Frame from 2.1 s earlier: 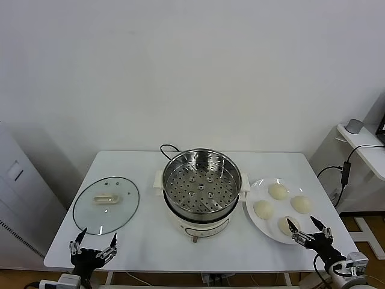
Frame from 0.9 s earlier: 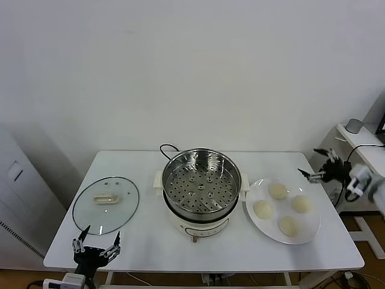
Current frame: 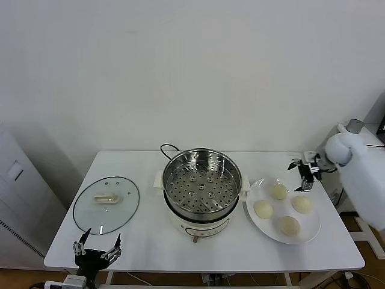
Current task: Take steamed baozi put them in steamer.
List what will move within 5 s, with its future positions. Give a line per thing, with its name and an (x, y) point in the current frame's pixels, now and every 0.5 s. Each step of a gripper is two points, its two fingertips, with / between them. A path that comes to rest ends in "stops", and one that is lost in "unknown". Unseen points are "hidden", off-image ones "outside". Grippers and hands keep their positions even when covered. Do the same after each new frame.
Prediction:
white steamed baozi: (278, 191) (278, 191) (278, 191) (278, 191) (278, 190) (278, 182) (264, 165) (236, 149) (217, 155) (197, 162) (199, 167)
robot's left gripper: (91, 231)/(119, 235) (93, 233)/(121, 237) (94, 233)/(122, 238) (95, 234)/(122, 238) (96, 234)/(123, 239) (97, 233)/(124, 238) (94, 229)/(121, 234) (91, 226)/(119, 230) (90, 223)/(118, 227) (91, 223)/(119, 227) (94, 223)/(122, 227)
robot's right gripper: (287, 176)/(292, 195) (280, 180)/(285, 199) (278, 183)/(283, 202) (277, 182)/(281, 201) (278, 184)/(281, 199) (280, 181)/(282, 190) (257, 152)/(260, 161) (211, 140)/(218, 148) (195, 154)/(205, 158) (194, 164)/(203, 167) (195, 166)/(206, 170)

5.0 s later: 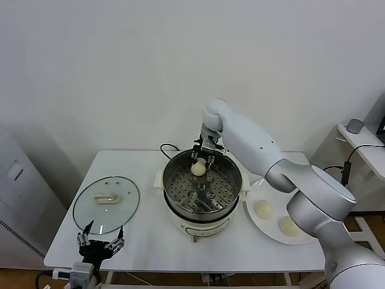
white steamed baozi: (263, 209) (263, 209) (263, 209) (263, 209) (263, 209) (263, 209) (263, 209) (263, 209) (263, 209) (266, 202) (253, 182)
robot's left gripper: (94, 223)/(122, 227) (95, 222)/(122, 226) (98, 222)/(125, 226) (99, 223)/(126, 227) (98, 227)/(125, 231) (99, 229)/(126, 233) (100, 230)/(127, 234) (101, 231)/(127, 235) (101, 231)/(128, 235) (103, 229)/(130, 233) (99, 226)/(126, 231)
robot's right gripper: (195, 166)/(206, 170) (192, 159)/(213, 166) (218, 142)/(237, 157) (261, 150)/(269, 172) (271, 180)/(275, 201) (267, 196)/(272, 216) (264, 200)/(269, 220) (263, 202)/(268, 222) (263, 204)/(267, 220) (267, 198)/(269, 209) (260, 166)/(262, 176)

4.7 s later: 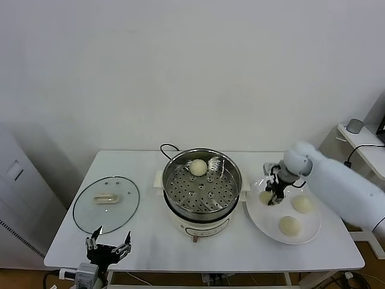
white steamed baozi: (267, 197) (244, 171) (216, 162) (191, 177) (182, 187) stops
robot's right gripper: (267, 188)/(269, 198) (248, 157)/(250, 167) (208, 164)/(209, 173) (189, 180)/(190, 190) (183, 186)/(184, 196) (183, 179)/(185, 199) (207, 162)/(210, 183) (259, 159)/(265, 181) (283, 182)/(291, 204) (292, 205)/(301, 227) (288, 212)/(296, 235)

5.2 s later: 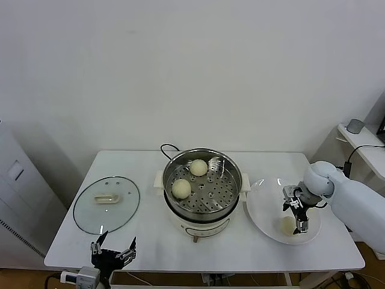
white steamed baozi: (289, 226) (289, 226) (289, 226) (289, 226) (292, 222) (281, 187) (239, 166) (219, 168) (212, 184) (206, 200) (203, 203)
robot's left gripper: (108, 234)/(134, 238) (109, 234)/(135, 239) (109, 234)/(135, 239) (110, 235)/(136, 240) (111, 233)/(137, 238) (107, 228)/(133, 234) (102, 223)/(129, 229) stops
robot's right gripper: (286, 213)/(295, 235) (287, 215)/(295, 237) (287, 217)/(295, 239) (288, 219)/(295, 237) (292, 215)/(296, 226) (274, 176)/(277, 186) (229, 154)/(235, 163) (208, 174)/(220, 178) (201, 195)/(213, 195) (200, 207)/(212, 205) (195, 208)/(216, 205)

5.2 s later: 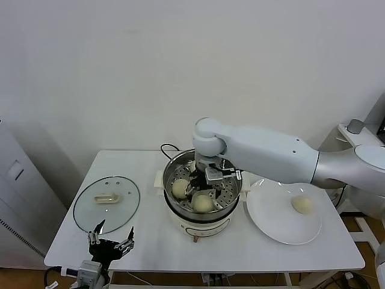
white steamed baozi: (302, 204) (302, 204) (302, 204) (302, 204) (302, 204) (302, 204) (302, 204) (302, 204) (302, 204) (298, 184) (256, 158)
robot's left gripper: (105, 223)/(132, 228) (105, 220)/(132, 225) (108, 223)/(136, 228) (109, 228)/(136, 233) (109, 230)/(136, 235) (110, 232)/(137, 237) (110, 233)/(136, 238) (110, 234)/(137, 238) (111, 233)/(137, 238) (108, 231)/(134, 236) (105, 225)/(131, 230)
robot's right gripper: (193, 201)/(218, 199) (218, 158)/(240, 172) (276, 149)/(285, 171) (297, 172)/(304, 193) (297, 186)/(303, 206) (302, 193)/(307, 213) (300, 195)/(304, 214) (301, 196)/(305, 216) (302, 199)/(304, 210) (295, 176)/(297, 186) (252, 151)/(254, 160)

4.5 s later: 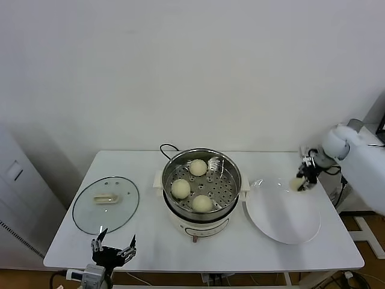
white steamed baozi: (298, 184) (256, 158) (236, 162) (223, 172) (221, 177) (223, 181) stops
robot's left gripper: (108, 231)/(134, 236) (105, 225)/(131, 230) (105, 223)/(131, 229) (106, 224)/(132, 230) (106, 225)/(132, 230) (105, 225)/(132, 230) (100, 221)/(128, 224) (96, 206)/(125, 207) (77, 189)/(107, 189) (74, 184)/(95, 196) (90, 183)/(98, 199)
robot's right gripper: (295, 176)/(297, 186) (252, 151)/(254, 160) (221, 162)/(222, 172) (221, 171)/(222, 181) (224, 176)/(226, 187) (223, 164)/(226, 184) (224, 144)/(223, 166) (242, 115)/(230, 133) (272, 140)/(254, 146) (288, 177)/(269, 177) (291, 187)/(272, 186)

